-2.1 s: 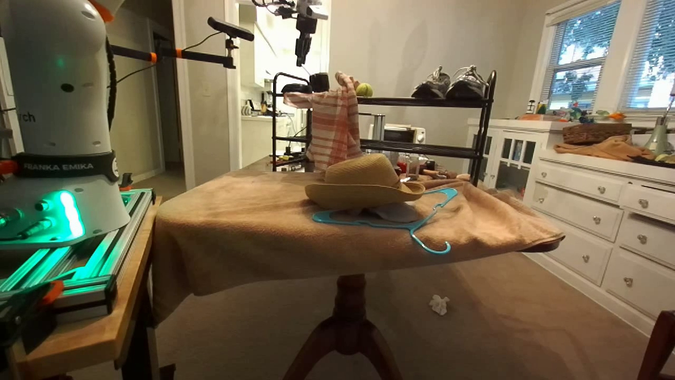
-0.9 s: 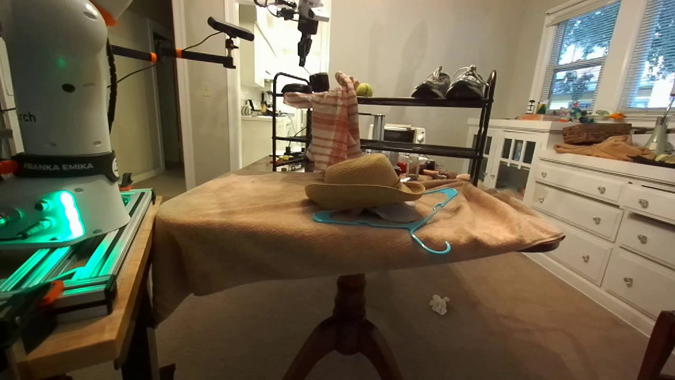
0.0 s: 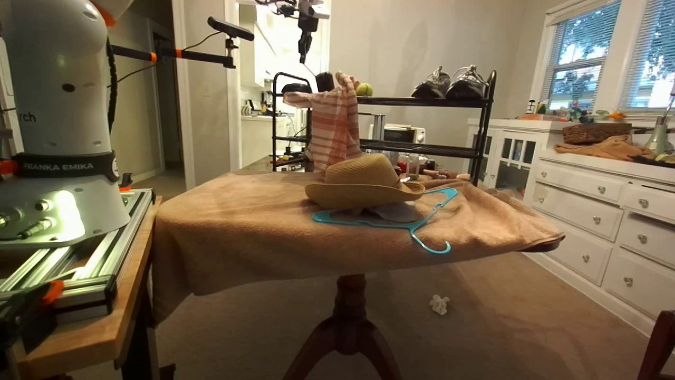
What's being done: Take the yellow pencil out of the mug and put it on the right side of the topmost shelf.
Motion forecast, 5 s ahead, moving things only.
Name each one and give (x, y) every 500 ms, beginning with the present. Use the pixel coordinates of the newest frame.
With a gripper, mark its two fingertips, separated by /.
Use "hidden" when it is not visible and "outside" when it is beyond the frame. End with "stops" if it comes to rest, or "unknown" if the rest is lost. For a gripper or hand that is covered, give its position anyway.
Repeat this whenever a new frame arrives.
yellow pencil: (314, 75) (315, 72) (316, 67) (316, 62) (319, 54) (329, 46) (344, 44) (357, 50) (363, 57) (371, 62) (380, 68)
gripper: (303, 64)/(303, 64) (304, 61)/(305, 60) (303, 56)/(304, 56) (302, 49)/(302, 49) (301, 43)/(302, 42) (315, 36)/(316, 36) (324, 38)/(325, 37) (340, 45)/(339, 45) (349, 53)/(347, 53) (366, 59)/(364, 60) (376, 65)/(374, 66)

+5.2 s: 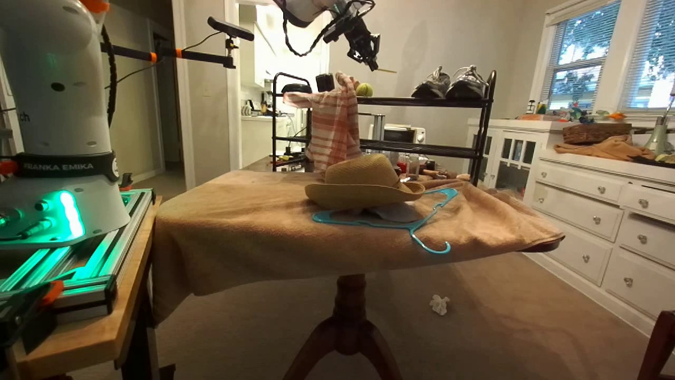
yellow pencil: (383, 70) (382, 74) (382, 79) (382, 84) (382, 89) (383, 94) stops
gripper: (377, 69)/(375, 70) (377, 75)/(375, 76) (377, 77)/(375, 78) (377, 84)/(375, 85) (381, 88)/(379, 89) (381, 92)/(379, 93) (381, 95)/(379, 96) (386, 92)/(376, 95) (397, 73)/(376, 82) (389, 51)/(367, 61) (367, 35)/(346, 40)

